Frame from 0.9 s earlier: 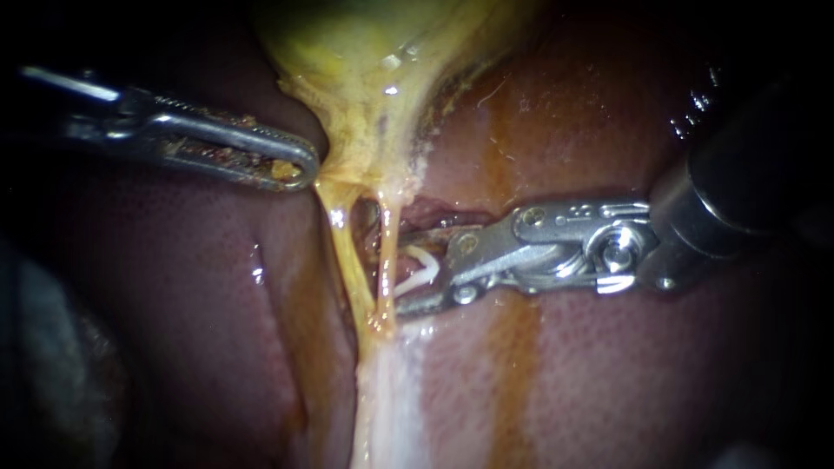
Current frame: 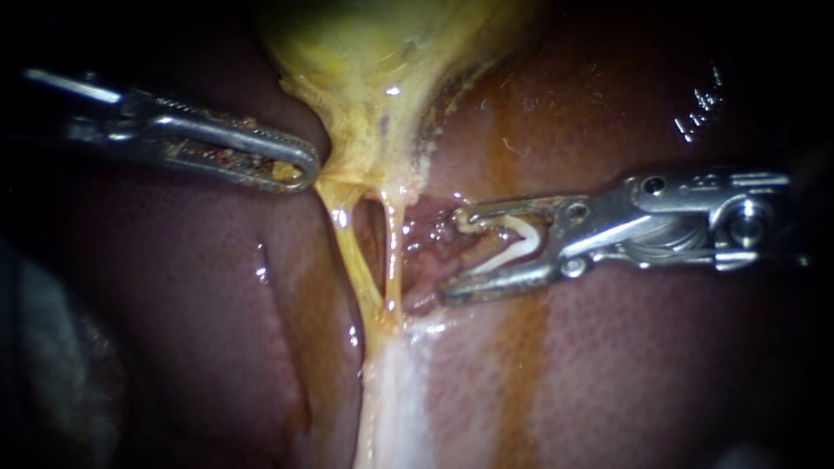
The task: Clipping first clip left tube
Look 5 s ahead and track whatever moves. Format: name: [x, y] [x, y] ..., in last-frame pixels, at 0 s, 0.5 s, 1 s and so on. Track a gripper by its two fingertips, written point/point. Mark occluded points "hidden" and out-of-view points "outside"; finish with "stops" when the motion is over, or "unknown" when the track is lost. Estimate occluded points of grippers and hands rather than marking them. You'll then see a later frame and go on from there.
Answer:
white surgical clip: [500, 245] [471, 259] [442, 274] [431, 277] [420, 281] [396, 292] [365, 312] [341, 341] [332, 353] [330, 347] [327, 341]
yellow tissue tube: [354, 264] [354, 264] [354, 264] [354, 264] [353, 263] [353, 263] [350, 265] [337, 273] [330, 276] stops
right gripper: [457, 215]/[440, 296] [425, 229]/[407, 311] [394, 242]/[373, 327] [386, 248]/[367, 330] [378, 254]/[361, 334] [349, 266]/[338, 342] [318, 285]/[307, 361] [294, 312]/[284, 392] [284, 324]/[276, 405] [281, 334]/[272, 375] [276, 340]/[272, 354]

